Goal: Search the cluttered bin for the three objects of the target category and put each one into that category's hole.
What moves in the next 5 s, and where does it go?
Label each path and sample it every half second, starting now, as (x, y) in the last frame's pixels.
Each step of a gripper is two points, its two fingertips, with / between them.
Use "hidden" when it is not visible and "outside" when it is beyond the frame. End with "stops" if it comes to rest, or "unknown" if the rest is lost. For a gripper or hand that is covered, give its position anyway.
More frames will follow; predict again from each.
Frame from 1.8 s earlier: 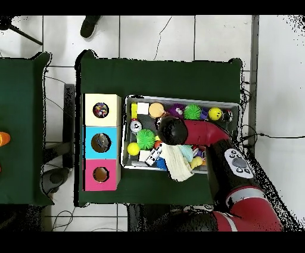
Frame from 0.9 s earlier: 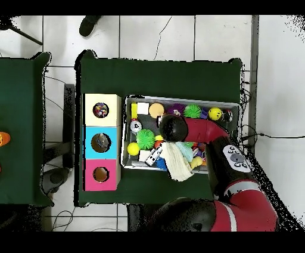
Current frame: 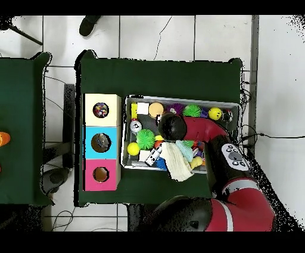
purple spiky ball: (175, 112) (175, 112) (171, 117) (168, 124) (163, 127) (155, 126) stops
gripper: (166, 116)/(168, 116) (166, 117)/(168, 117) (168, 117)/(170, 117) (168, 120)/(170, 120) (167, 132)/(172, 132) (164, 142)/(174, 142) (162, 140)/(172, 141) (159, 137)/(169, 137) (162, 144)/(171, 144) (164, 145)/(173, 145) (162, 142)/(171, 143)

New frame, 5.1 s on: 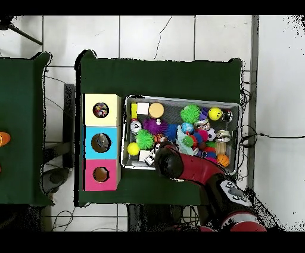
orange striped tiger toy: (161, 140) (161, 140) (161, 140) (160, 140) (158, 143) (155, 143) (150, 146) (137, 161) (130, 171) (122, 176) (139, 187)
gripper: (162, 142)/(171, 143) (164, 143)/(168, 143) (165, 143)/(165, 143) (166, 144)/(166, 144) (163, 148)/(163, 148) (162, 144)/(162, 144) (159, 147)/(159, 147) (142, 161)/(142, 161) (134, 171)/(134, 171) (120, 177)/(120, 177) (110, 192)/(110, 192)

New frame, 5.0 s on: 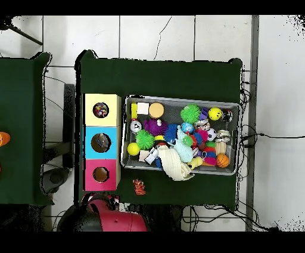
gripper: (110, 192)/(110, 192) (113, 194)/(113, 194) (118, 193)/(118, 193) (144, 187)/(144, 187) (155, 183)/(159, 184) (148, 195)/(157, 197) (144, 201)/(153, 203) (143, 209)/(152, 210) (141, 212)/(149, 212) (140, 208)/(148, 209) (140, 201)/(149, 201)

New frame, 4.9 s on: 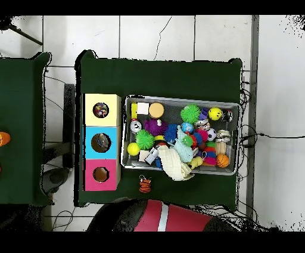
orange striped tiger toy: (145, 185) (145, 185) (145, 185) (145, 185) (145, 185) (147, 182) (149, 177) stops
gripper: (140, 202)/(149, 202) (141, 196)/(150, 197) (142, 195)/(150, 196) (141, 196)/(150, 196) (141, 196)/(150, 196) (144, 188)/(151, 188) (147, 184)/(147, 184) (147, 184)/(147, 184) (149, 187)/(149, 187) (150, 190)/(150, 190) (144, 193)/(153, 194)

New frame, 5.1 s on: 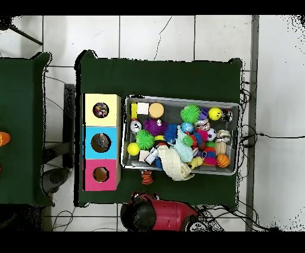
gripper: (144, 193)/(153, 194) (144, 195)/(153, 195) (145, 189)/(154, 189) (146, 184)/(155, 184) (147, 180)/(156, 180) (147, 175)/(156, 175) (146, 172)/(155, 172) (146, 171)/(153, 171) (148, 171)/(150, 171) (148, 171)/(150, 171) (149, 169)/(151, 169)

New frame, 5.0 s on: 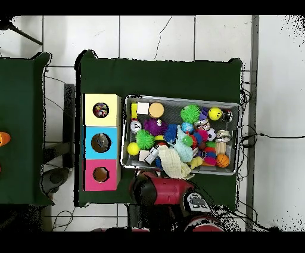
orange striped tiger toy: (147, 177) (147, 178) (145, 178) (142, 174) (133, 171) (120, 173) (114, 180) (114, 186) (108, 194) (101, 197) (103, 198)
gripper: (149, 169)/(151, 169) (148, 173)/(151, 173) (146, 172)/(148, 172) (144, 168)/(146, 168) (135, 169)/(138, 169) (120, 170)/(123, 170) (116, 177)/(118, 177) (117, 185)/(120, 185) (109, 192)/(112, 192) (103, 196)/(106, 196) (106, 198)/(109, 198)

